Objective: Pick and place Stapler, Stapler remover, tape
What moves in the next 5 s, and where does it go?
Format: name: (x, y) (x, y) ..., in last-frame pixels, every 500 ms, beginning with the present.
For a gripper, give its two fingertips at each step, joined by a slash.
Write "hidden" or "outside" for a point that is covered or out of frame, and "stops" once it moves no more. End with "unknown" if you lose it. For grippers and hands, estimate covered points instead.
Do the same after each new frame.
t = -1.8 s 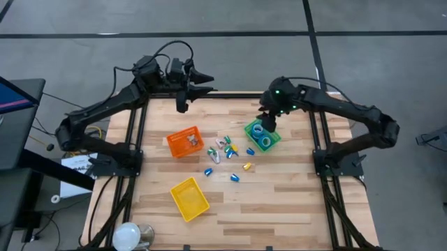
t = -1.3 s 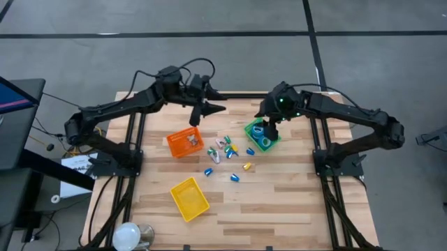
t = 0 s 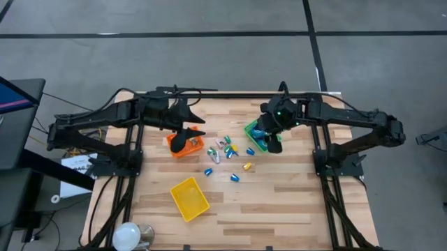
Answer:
yellow staple remover: (247, 166) (247, 166) (247, 166) (247, 166) (247, 166) (247, 166) (247, 166) (247, 166) (245, 161) (240, 150) (234, 139)
robot's right gripper: (254, 140)/(252, 131) (251, 152)/(248, 142) (253, 167)/(247, 160) (252, 170)/(247, 163) (248, 169)/(243, 162) (248, 169)/(243, 163) (250, 169)/(245, 163) (250, 169)/(247, 164) (249, 167)/(248, 165) (243, 161)/(242, 159) (234, 142)/(232, 140)

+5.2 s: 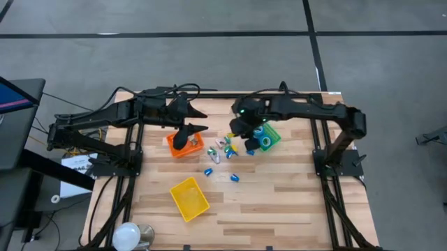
yellow staple remover: (232, 135) (237, 120) (236, 120) (232, 124) (230, 126) stops
robot's left gripper: (207, 118)/(208, 128) (209, 115)/(210, 126) (218, 115)/(220, 129) (225, 118)/(225, 132) (226, 119)/(227, 133) (227, 121)/(228, 133) (227, 119)/(227, 131) (228, 122)/(229, 134) (230, 124)/(230, 134) stops
robot's right gripper: (234, 136)/(233, 133) (239, 120)/(239, 117) (238, 123)/(237, 120) (235, 126)/(234, 123) (231, 130)/(231, 127) stops

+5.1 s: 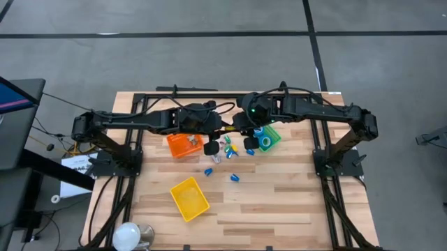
yellow staple remover: (230, 128) (230, 128) (227, 127) (221, 124) (209, 119) (207, 120) (206, 121) (200, 151) (194, 182) (191, 200) hidden
robot's left gripper: (231, 127)/(231, 131) (231, 128)/(231, 131) (231, 128)/(231, 131) (223, 125)/(224, 128) (209, 119)/(210, 122) (208, 119)/(208, 123) (207, 120)/(208, 124) (204, 146)/(203, 149) (191, 185)/(189, 188) (193, 203)/(191, 205) (194, 205)/(192, 207)
robot's right gripper: (231, 131)/(231, 128) (232, 133)/(231, 126) (234, 133)/(232, 122) (238, 120)/(237, 110) (237, 114)/(237, 110) (226, 104)/(226, 104) (227, 120)/(227, 120) (253, 109)/(253, 109) (264, 97)/(264, 97) (260, 101)/(260, 101) (258, 106)/(258, 106)

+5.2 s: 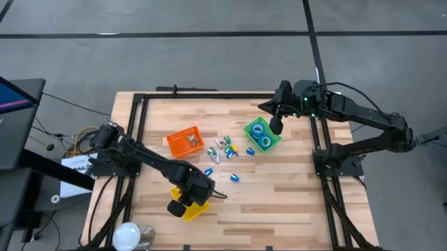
robot's left gripper: (192, 203)/(190, 205) (192, 202)/(190, 205) (195, 199)/(189, 206) (198, 180)/(192, 190) (197, 147)/(195, 158) (199, 139)/(199, 149) stops
robot's right gripper: (258, 107)/(258, 107) (258, 107)/(258, 107) (258, 107)/(258, 107) (259, 109)/(259, 109) (257, 114)/(257, 114) (258, 133)/(258, 130) (250, 157)/(250, 147) (255, 166)/(251, 155) (251, 161)/(246, 151) (248, 157)/(244, 146) (248, 155)/(243, 144)

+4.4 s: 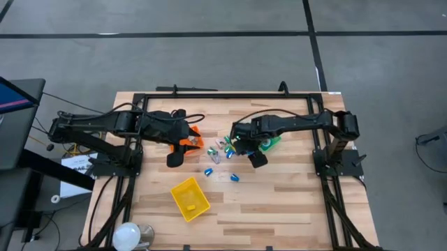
robot's right gripper: (249, 158)/(244, 147) (246, 154)/(242, 144) (246, 157)/(244, 146) (246, 156)/(248, 145) (245, 156)/(247, 145) (249, 158)/(251, 147) (247, 153)/(247, 152) (248, 145)/(248, 145) (251, 146)/(251, 146) (248, 157)/(248, 157) (241, 165)/(241, 165)

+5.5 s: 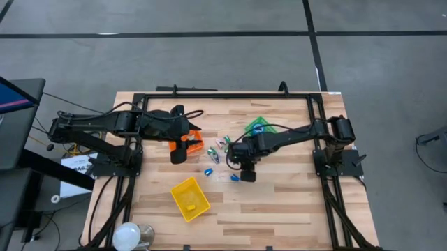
robot's left gripper: (201, 131)/(202, 141) (201, 131)/(202, 141) (201, 131)/(202, 141) (201, 131)/(202, 141) (201, 131)/(202, 141) (201, 130)/(202, 141) (205, 128)/(206, 139) (212, 125)/(211, 137) (212, 123)/(212, 135) (212, 115)/(212, 127) (225, 115)/(225, 130)
robot's right gripper: (243, 166)/(243, 162) (243, 170)/(243, 158) (247, 169)/(248, 158) (245, 165)/(246, 157) (245, 162)/(246, 160) (239, 161)/(239, 158) (234, 144)/(234, 141) (231, 131)/(232, 129) (226, 121)/(227, 118) stops

